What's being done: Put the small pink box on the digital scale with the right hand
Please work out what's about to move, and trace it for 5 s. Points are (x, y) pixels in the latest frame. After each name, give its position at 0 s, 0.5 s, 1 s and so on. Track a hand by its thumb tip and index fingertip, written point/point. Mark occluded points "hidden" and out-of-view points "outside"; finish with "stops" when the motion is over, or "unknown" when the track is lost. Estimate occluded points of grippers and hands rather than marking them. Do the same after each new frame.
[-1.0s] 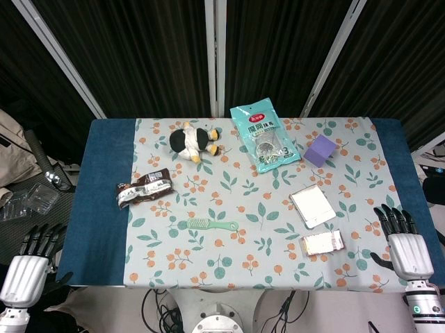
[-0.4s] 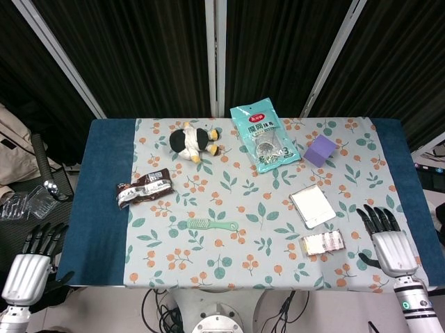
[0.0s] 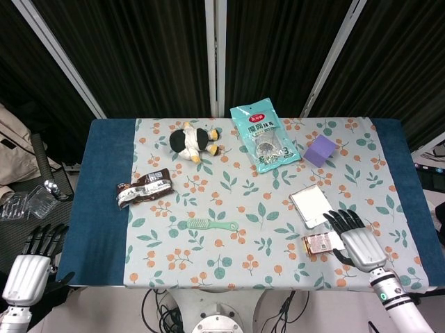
small pink box: (322, 243) (322, 243) (322, 243) (322, 243) (322, 243) (322, 243) (322, 243) (322, 243) (321, 243) (322, 244) (324, 228)
right robot hand: (334, 250)/(324, 214) (328, 240)/(315, 214) (321, 239)/(306, 215) (320, 239)/(305, 215) (319, 239)/(304, 215) (322, 237)/(307, 213) (329, 242)/(314, 213) (336, 256)/(322, 219) (330, 253)/(317, 222) (328, 252)/(317, 231) (329, 237)/(319, 216)

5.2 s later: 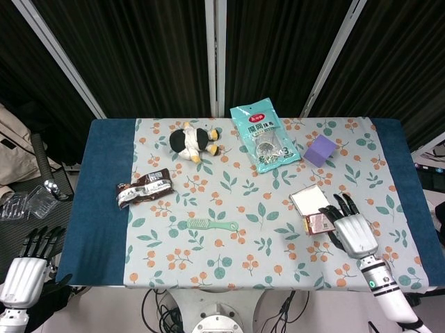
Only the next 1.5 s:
small pink box: (325, 222) (318, 198) stops
right robot hand: (329, 231)/(320, 210) (323, 207)/(314, 187) (322, 209)/(312, 181) (333, 215)/(324, 180)

